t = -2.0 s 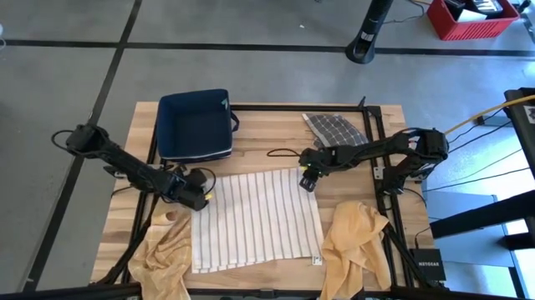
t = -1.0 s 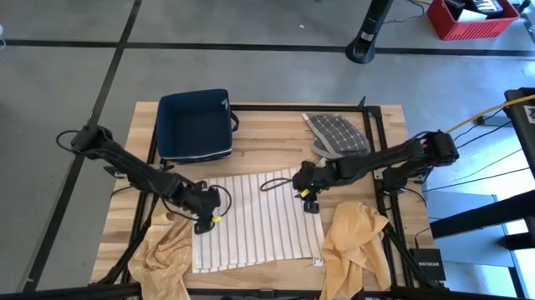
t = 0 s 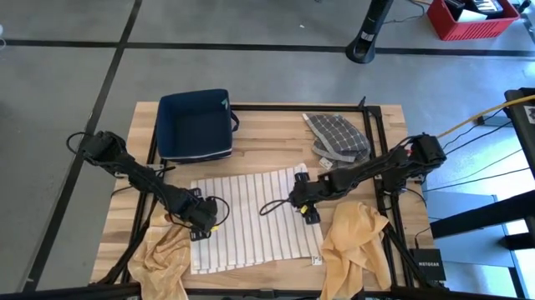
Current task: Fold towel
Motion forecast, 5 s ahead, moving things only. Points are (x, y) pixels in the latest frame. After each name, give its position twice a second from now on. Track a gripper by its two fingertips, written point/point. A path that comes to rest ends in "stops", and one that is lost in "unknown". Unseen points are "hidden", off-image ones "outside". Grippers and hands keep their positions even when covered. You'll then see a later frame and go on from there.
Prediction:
white striped towel: (253, 218) (253, 218) (254, 219) (254, 219) (254, 219) (254, 219) (254, 219) (254, 213) (251, 203) (248, 196) (249, 197)
orange checked towel: (163, 253) (163, 253) (163, 253) (163, 253) (163, 253) (163, 253) (163, 252) (165, 251) (172, 245) (178, 242) (183, 242)
robot's left gripper: (201, 211)/(203, 223) (198, 210)/(201, 222) (207, 213)/(208, 226) (204, 211)/(205, 223) (203, 215)/(204, 222) (203, 215)/(204, 222) (203, 218)/(204, 220) (202, 213)/(202, 213) (200, 195)/(200, 195) (200, 185)/(200, 185) (196, 215)/(196, 216)
robot's right gripper: (296, 210)/(293, 195) (308, 211)/(306, 196) (301, 210)/(300, 195) (301, 210)/(300, 195) (306, 216)/(304, 201) (307, 215)/(304, 203) (307, 207)/(307, 206) (307, 198)/(307, 198) (308, 183)/(308, 183) (310, 168)/(310, 168) (310, 199)/(310, 198)

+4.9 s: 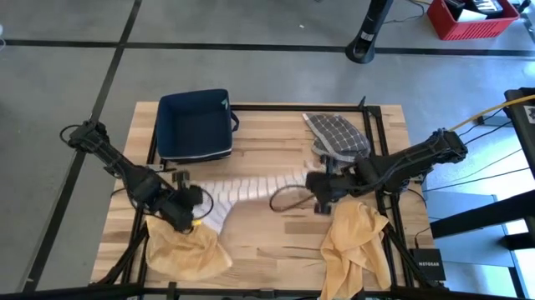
white striped towel: (247, 193) (254, 210) (254, 202) (254, 197) (254, 197) (254, 196) (251, 202) (248, 208) stops
orange checked towel: (183, 241) (184, 247) (188, 240) (191, 237) (191, 237) (189, 234) (178, 243) (180, 244) (215, 184) (245, 116) (255, 126)
robot's left gripper: (197, 204)/(197, 205) (200, 197)/(200, 197) (203, 189)/(203, 190) (195, 186)/(196, 196) (192, 211)/(196, 220) (191, 212)/(197, 219) (176, 225)/(176, 225) (164, 230)/(164, 230) (209, 161)/(209, 161) (237, 103)/(237, 103) (266, 108)/(267, 109)
robot's right gripper: (309, 187)/(309, 187) (309, 188)/(309, 188) (309, 174)/(309, 172) (313, 174)/(316, 165) (283, 185)/(286, 173) (278, 189)/(282, 176) (280, 189)/(283, 177) (288, 191)/(291, 179) stops

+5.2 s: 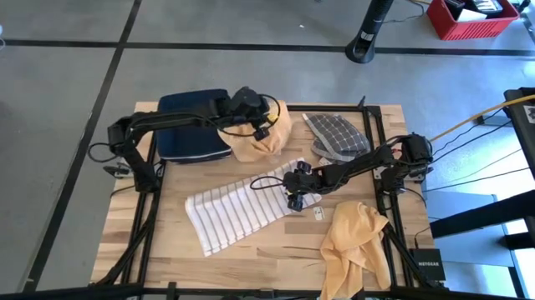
robot's left gripper: (267, 109)/(269, 114) (228, 149)/(231, 157) (212, 209)/(214, 216) (203, 211)/(205, 218) (216, 245)/(216, 253) (204, 238)/(204, 251) (204, 239)/(204, 247) (205, 240)/(205, 245) stops
robot's right gripper: (286, 193)/(289, 181) (286, 193)/(289, 181) (285, 197)/(290, 186) (281, 217)/(288, 208) (286, 248)/(284, 233) (290, 248)/(290, 233) (294, 247)/(293, 233) (299, 242)/(297, 227) (298, 236)/(298, 231) (298, 234)/(298, 228) (304, 237)/(302, 225)

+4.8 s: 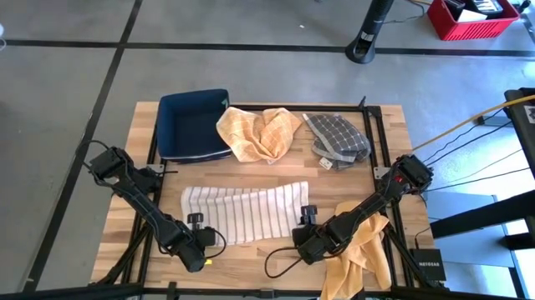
white striped towel: (246, 214) (246, 214) (247, 216) (242, 211) (242, 211) (243, 212) (243, 213) (242, 214) (242, 217) (246, 230) (249, 235)
robot's left gripper: (205, 242)/(205, 243) (206, 242)/(206, 243) (203, 243)/(203, 243) (199, 227)/(199, 227) (200, 230)/(200, 230) (200, 230)/(200, 230) (201, 231)/(201, 231) (202, 233)/(202, 233) (202, 233)/(202, 233) (199, 255)/(199, 255) (199, 226)/(199, 226)
robot's right gripper: (301, 237)/(300, 224) (306, 234)/(305, 227) (304, 230)/(304, 230) (297, 222)/(297, 222) (300, 226)/(300, 220) (303, 232)/(301, 220) (309, 230)/(307, 218) (305, 229)/(303, 219) (301, 223)/(301, 222) (307, 247)/(307, 247) (303, 225)/(303, 225)

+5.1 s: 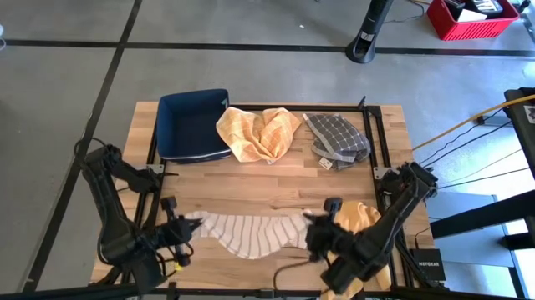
white striped towel: (250, 232) (253, 203) (252, 196) (253, 225) (248, 246) (248, 228) (248, 210) (248, 192) (248, 195) (252, 211) (255, 216)
robot's left gripper: (202, 218)/(202, 219) (208, 179)/(208, 179) (191, 190)/(191, 190) (191, 232)/(191, 232) (193, 206)/(193, 206) (195, 182)/(195, 182) (198, 161)/(198, 161) (206, 192)/(210, 200) (206, 218)/(208, 225) (188, 246)/(189, 253) (227, 206)/(229, 214)
robot's right gripper: (304, 213)/(304, 212) (302, 177)/(302, 177) (318, 183)/(318, 183) (325, 231)/(325, 231) (319, 211)/(319, 211) (315, 173)/(315, 173) (312, 159)/(312, 158) (309, 180)/(315, 170) (288, 215)/(291, 204) (293, 247)/(295, 237) (272, 204)/(275, 193)

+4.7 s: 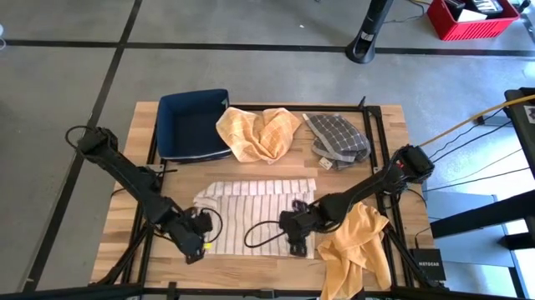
white striped towel: (254, 219) (255, 214) (257, 208) (257, 208) (257, 208) (252, 206) (251, 207) (242, 218) (238, 224) stops
robot's left gripper: (207, 237)/(208, 244) (228, 207)/(230, 214) (231, 211)/(233, 219) (232, 210)/(234, 217) (234, 193)/(237, 200) (219, 163)/(224, 168) (226, 208)/(228, 215) (215, 236)/(216, 242) (218, 222)/(219, 227) stops
robot's right gripper: (284, 238)/(285, 226) (275, 196)/(276, 186) (278, 163)/(283, 155) (277, 215)/(278, 204) (277, 214)/(279, 203) (277, 218)/(279, 207) (277, 219)/(279, 208) (283, 226)/(283, 215) (291, 200)/(294, 189) (290, 186)/(294, 176) (306, 170)/(311, 161)

